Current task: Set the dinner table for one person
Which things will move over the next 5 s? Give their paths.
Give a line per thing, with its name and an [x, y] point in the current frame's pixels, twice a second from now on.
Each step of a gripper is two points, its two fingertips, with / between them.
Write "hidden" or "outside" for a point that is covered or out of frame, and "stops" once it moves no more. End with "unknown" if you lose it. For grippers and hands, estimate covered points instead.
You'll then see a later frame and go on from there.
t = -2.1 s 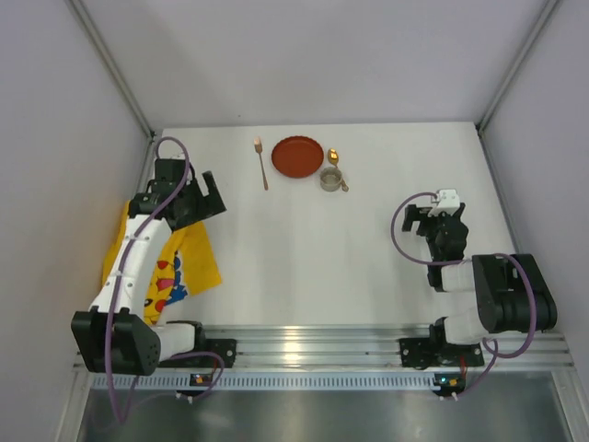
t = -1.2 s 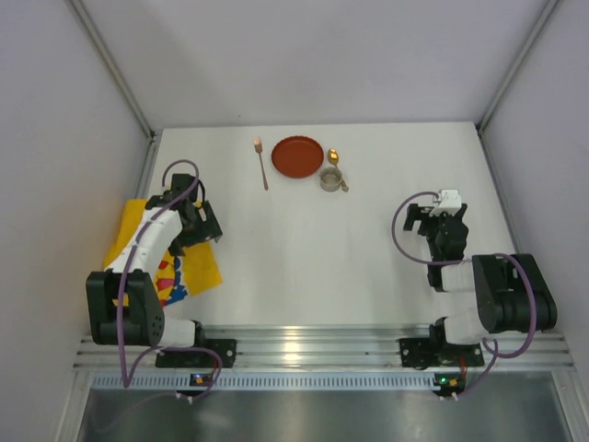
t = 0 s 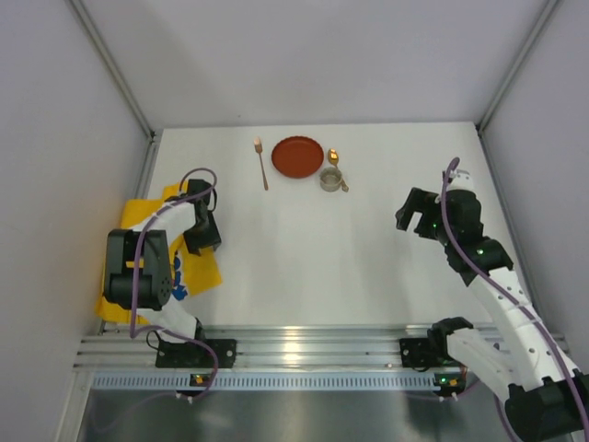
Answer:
yellow Pikachu placemat: [158, 255] [159, 254] [195, 254] [287, 256] [289, 256] [289, 256] [290, 256] [291, 254] [301, 250] [305, 255] [304, 255]
robot's left gripper: [200, 254]/[214, 249] [208, 247]/[208, 247] [261, 237]/[261, 237] [333, 228]/[364, 228] [253, 208]/[285, 202] [222, 245]/[251, 239] [242, 242]/[244, 242] [242, 241]/[242, 241] [225, 240]/[225, 240] [225, 246]/[225, 246] [202, 240]/[230, 227]
robot's right gripper: [398, 213]/[431, 220] [390, 219]/[423, 223] [391, 209]/[425, 213] [392, 207]/[426, 211] [350, 212]/[376, 218] [334, 216]/[355, 225] [329, 225]/[345, 234] [338, 237]/[338, 237] [378, 236]/[378, 236] [390, 250]/[391, 250] [381, 213]/[409, 223]

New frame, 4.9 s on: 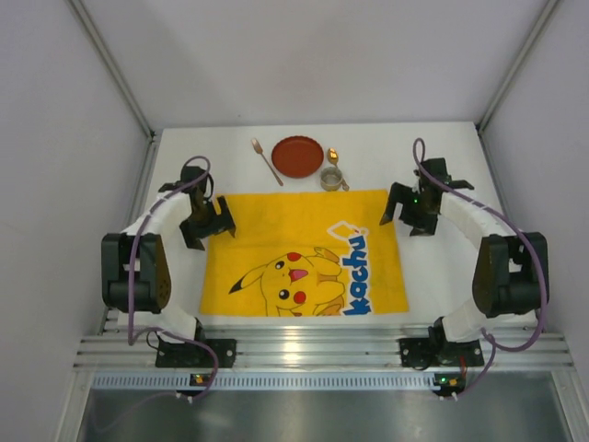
small grey cup: [331, 179] [331, 179] [331, 179] [332, 179] [343, 192] [362, 216] [363, 216] stops
robot's left gripper: [205, 248]/[233, 236] [175, 212]/[203, 193] [182, 230]/[211, 213] [184, 231]/[213, 215] [189, 228]/[216, 212] [192, 226]/[219, 210] [193, 227]/[221, 211] [200, 215]/[227, 200] [248, 171]/[271, 159] [266, 177]/[286, 164] [279, 172]/[285, 167]
robot's right gripper: [382, 224]/[410, 234] [348, 148]/[373, 156] [334, 175]/[351, 179] [339, 181]/[342, 182] [344, 175]/[344, 175] [374, 217]/[375, 218] [374, 218]/[375, 218] [373, 217]/[390, 221] [389, 220]/[409, 225] [401, 242]/[419, 247] [402, 248]/[418, 252]

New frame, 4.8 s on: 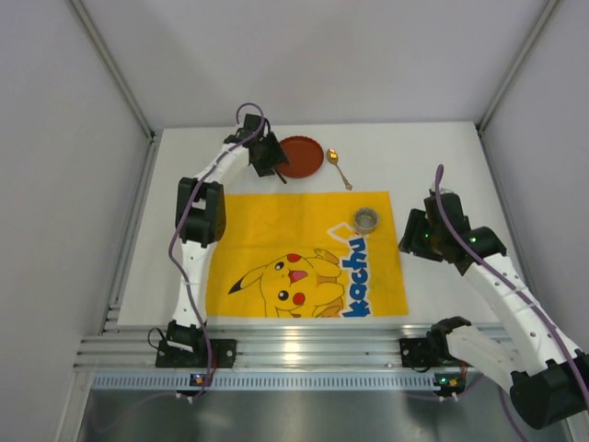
red round plate: [297, 157] [306, 158] [296, 147] [306, 203] [306, 239] [304, 246] stops
gold spoon: [339, 168] [342, 168] [342, 168] [342, 168] [342, 168] [342, 168] [342, 168] [342, 168] [345, 168] [347, 168] [353, 156]
robot's left gripper: [274, 173]/[288, 164] [282, 170]/[282, 170] [272, 160]/[272, 160] [274, 194]/[274, 194] [280, 246]/[280, 246] [258, 250]/[282, 248] [253, 242]/[278, 240] [248, 238]/[271, 235] [242, 240]/[264, 237] [237, 239]/[260, 235] [234, 232]/[257, 226]
robot's right gripper: [402, 245]/[418, 250] [401, 251]/[417, 255] [400, 250]/[415, 254] [379, 223]/[411, 230] [370, 207]/[402, 212] [364, 189]/[395, 194] [327, 152]/[349, 155] [336, 167]/[348, 168] [342, 170]/[346, 171] [345, 170]/[345, 170] [351, 158]/[351, 158]

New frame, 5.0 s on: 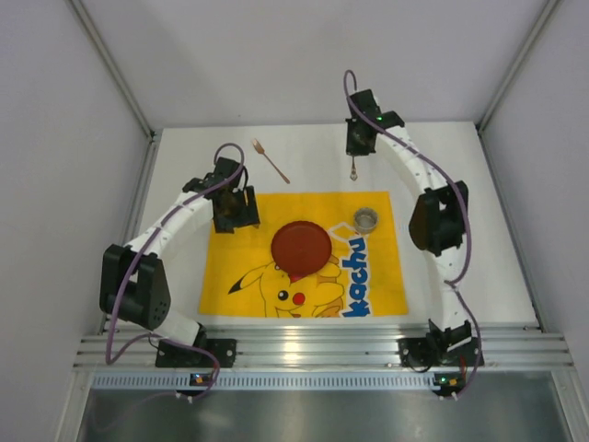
copper fork: [270, 159] [270, 159] [270, 159] [270, 159] [270, 159] [270, 159] [270, 159] [270, 159] [270, 159] [258, 165] [244, 174]
gold spoon: [353, 155] [357, 207] [354, 250] [350, 256] stops
robot's left gripper: [234, 231]/[257, 226] [231, 223]/[255, 218] [229, 223]/[252, 217] [225, 222]/[249, 215] [225, 223]/[249, 216] [221, 185]/[250, 175] [241, 159]/[267, 150] [248, 171]/[272, 162] [254, 162]/[275, 155] [242, 166]/[257, 164] [227, 174]/[235, 172]
robot's right gripper: [352, 155]/[353, 155] [357, 208]/[358, 208] [354, 251]/[354, 251] [348, 260]/[348, 260] [330, 258]/[352, 260] [338, 243]/[369, 243] [352, 230]/[385, 230] [358, 238]/[392, 237] stops

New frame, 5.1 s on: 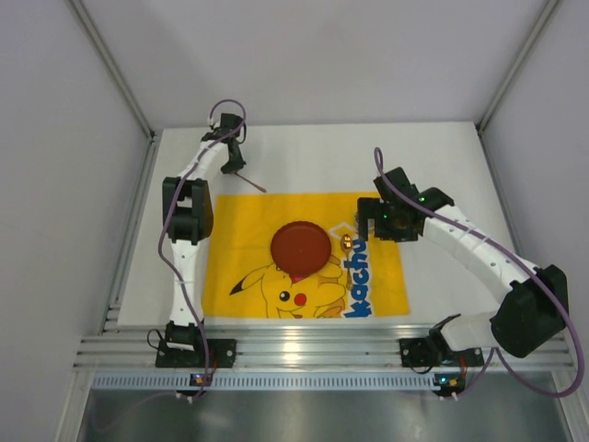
copper fork: [240, 176] [235, 170] [233, 159] [230, 138] [230, 160] [238, 216] [247, 252] [247, 257] stops
robot's left gripper: [230, 174]/[234, 173] [233, 173]/[233, 173] [232, 162]/[232, 162] [222, 114]/[222, 114] [228, 174]/[228, 174] [238, 232]/[238, 232] [249, 243]/[249, 243] [235, 240]/[255, 239] [184, 216]/[214, 209] [188, 224]/[218, 219] [191, 220]/[219, 215]
robot's right gripper: [361, 239]/[395, 239] [360, 239]/[394, 240] [359, 239]/[393, 239] [359, 239]/[392, 238] [355, 244]/[388, 243] [353, 248]/[385, 247] [360, 261]/[392, 259] [361, 264]/[392, 260] [364, 236]/[395, 232] [383, 224]/[415, 223] [380, 226]/[413, 227]

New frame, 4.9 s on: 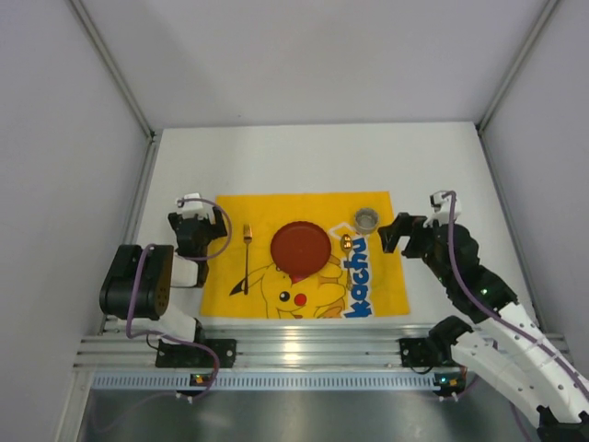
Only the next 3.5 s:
robot's right gripper: [380, 228]/[412, 228] [374, 221]/[408, 218] [398, 216]/[430, 212] [408, 209]/[440, 208] stops

